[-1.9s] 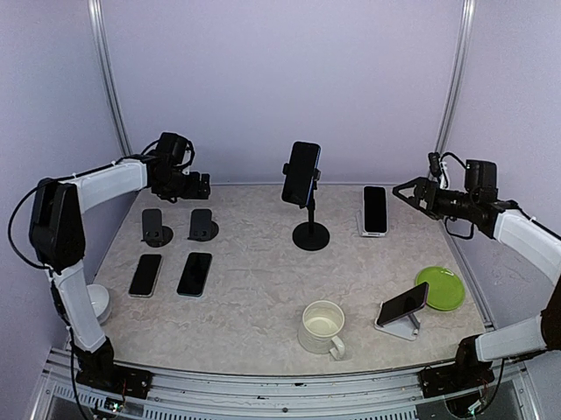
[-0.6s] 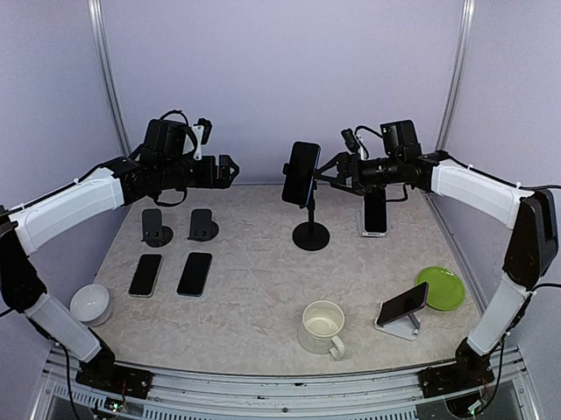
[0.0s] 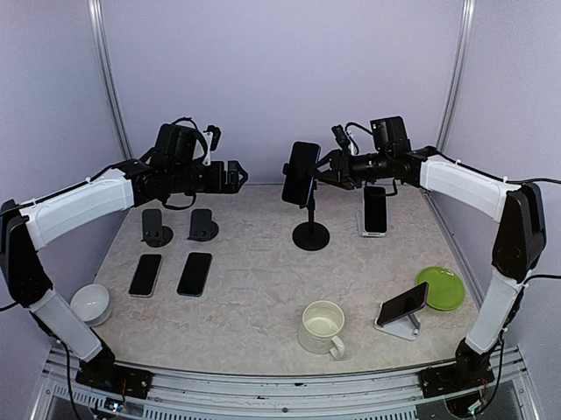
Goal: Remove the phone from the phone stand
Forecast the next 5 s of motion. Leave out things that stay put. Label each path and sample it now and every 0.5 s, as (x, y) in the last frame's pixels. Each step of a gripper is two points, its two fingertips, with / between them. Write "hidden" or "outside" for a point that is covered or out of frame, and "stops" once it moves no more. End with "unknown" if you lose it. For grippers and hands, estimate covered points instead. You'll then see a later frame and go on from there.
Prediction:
blue-edged phone: (301, 173) (301, 173) (301, 173) (300, 173) (296, 174) (297, 175) (295, 176) (294, 176) (299, 179) (295, 184) (261, 197)
black pole phone stand: (309, 208) (309, 208) (309, 208) (308, 208) (305, 209) (305, 209) (305, 210) (304, 210) (305, 213) (302, 216) (302, 217)
robot's left gripper: (215, 177)/(247, 177) (231, 178)/(261, 179) (261, 184)/(290, 187) (280, 188)/(308, 192) (289, 185)/(314, 188) (289, 188)/(310, 192) (286, 189)/(306, 192) (289, 190)/(306, 191) (299, 195)/(314, 197) (301, 202)/(314, 205) (258, 203)/(280, 202)

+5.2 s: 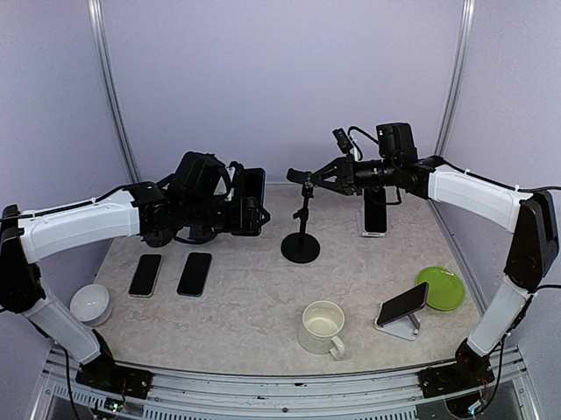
blue-edged phone: (248, 202) (246, 252) (252, 274) (253, 276) (255, 280) stops
black pole phone stand: (302, 217) (302, 217) (302, 217) (302, 217) (301, 216) (296, 212) (284, 205) (266, 199) (261, 202) stops
robot's left gripper: (244, 219)/(268, 217) (234, 273)/(260, 269) (242, 287)/(268, 285) (242, 289)/(268, 287) (239, 289)/(272, 286) (233, 270)/(268, 266) (215, 241)/(250, 234) (199, 226)/(233, 215) (195, 227)/(228, 217) (195, 225)/(228, 216) (190, 214)/(223, 203)
robot's right gripper: (313, 179)/(316, 182) (314, 179)/(317, 182) (314, 180)/(317, 183) (314, 180)/(317, 182) (311, 176)/(314, 179) (307, 173)/(310, 176) (287, 165)/(290, 168) (266, 159)/(270, 161) (259, 164)/(262, 166) (259, 159)/(273, 167) (323, 139)/(338, 149)

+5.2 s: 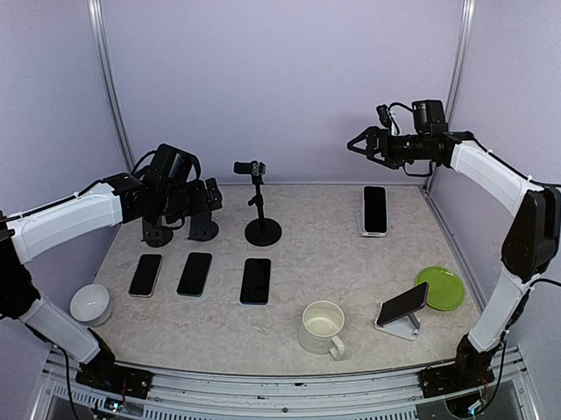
white-edged phone: (375, 210) (375, 210) (375, 210) (375, 210) (375, 210) (375, 210) (375, 207) (376, 190) (357, 195) (333, 235) (316, 257)
robot's left gripper: (186, 208)/(220, 197) (182, 206)/(216, 195) (181, 204)/(214, 194) (181, 193)/(213, 180) (181, 191)/(214, 180) (180, 191)/(212, 180) (181, 190)/(213, 179) (182, 189)/(213, 177) (181, 192)/(213, 180) (180, 201)/(211, 187) (180, 208)/(211, 194)
robot's right gripper: (348, 147)/(366, 157) (380, 187)/(402, 198) (368, 196)/(393, 204) (363, 202)/(390, 208) (359, 201)/(386, 207) (360, 203)/(383, 207) (361, 200)/(383, 204) (363, 181)/(385, 185) (344, 182)/(368, 187) (317, 224)/(341, 230) (299, 241)/(324, 247)

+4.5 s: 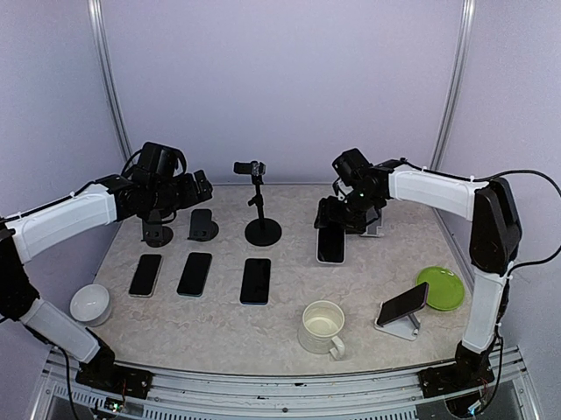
white-edged phone: (331, 239) (315, 259) (311, 277) (311, 282) stops
robot's left gripper: (180, 201)/(211, 188) (180, 209)/(211, 195) (178, 217)/(210, 204) (174, 221)/(206, 208) (167, 223)/(199, 210) (165, 221)/(197, 208) (164, 203)/(196, 189) (166, 193)/(198, 180) stops
robot's right gripper: (316, 226)/(341, 232) (298, 242)/(323, 249) (297, 266)/(321, 272) (296, 272)/(321, 278) (291, 269)/(322, 279) (291, 256)/(323, 266) (322, 202)/(351, 210) (365, 193)/(392, 200) (359, 207)/(384, 212) (362, 215)/(381, 218) (353, 210)/(371, 213)

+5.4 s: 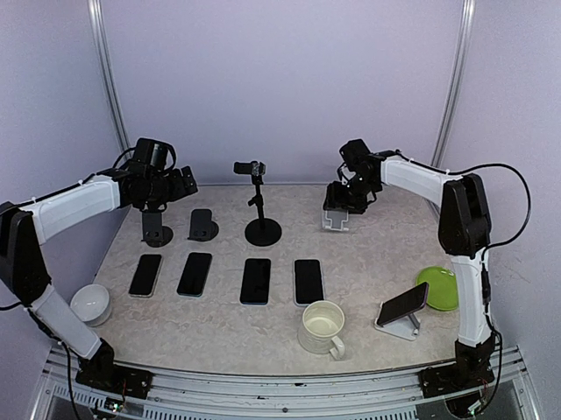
white folding phone stand: (336, 215) (320, 222) (309, 227) stops
dark-edged black phone: (402, 304) (402, 304) (402, 304) (402, 304) (402, 304) (402, 304) (402, 304) (402, 304) (401, 301) (390, 258) (361, 230)
robot's left gripper: (165, 197)/(194, 183) (162, 198)/(192, 184) (162, 197)/(191, 184) (163, 192)/(193, 180) (204, 159)/(230, 162) (259, 175)/(283, 194) (280, 193)/(304, 215) (290, 191)/(314, 215) (287, 189)/(310, 212) (288, 189)/(310, 212) (304, 191)/(318, 215)
robot's right gripper: (325, 208)/(344, 212) (304, 220)/(323, 224) (297, 220)/(319, 225) (291, 214)/(320, 221) (314, 185)/(343, 195) (368, 209)/(396, 224) (409, 268)/(435, 286) (415, 292)/(427, 302) (414, 290)/(416, 292) (407, 250)/(408, 251) (382, 210)/(383, 210)

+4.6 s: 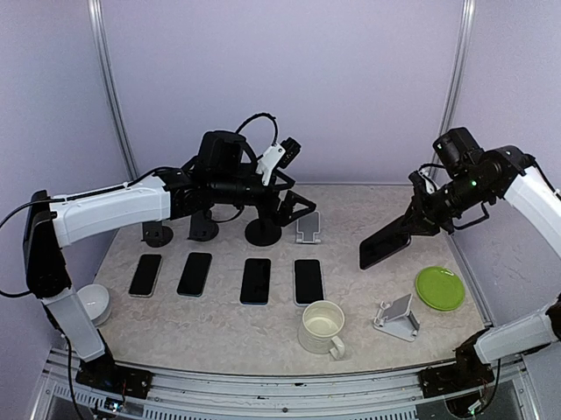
dark-edged black phone: (386, 241) (351, 225) (317, 242) (303, 248) (308, 219) (319, 181) (327, 180) (330, 177) (333, 179) (346, 183) (364, 207)
robot's left gripper: (294, 185)/(314, 208) (311, 202)/(320, 224) (311, 242)/(311, 253) (305, 256)/(305, 257) (311, 217)/(311, 218) (325, 180)/(327, 180) (330, 176)/(331, 176) (332, 178)/(334, 178) (333, 177)/(336, 177) (321, 174)/(350, 183) (292, 164)/(324, 171)
robot's right gripper: (398, 230)/(400, 231) (365, 212)/(366, 212) (327, 224)/(328, 222) (320, 236)/(321, 234) (337, 192)/(366, 176) (340, 147)/(367, 163) (330, 144)/(354, 162) (314, 157)/(338, 169) (317, 157)/(340, 168) (333, 161)/(354, 174) (354, 198)/(374, 208)

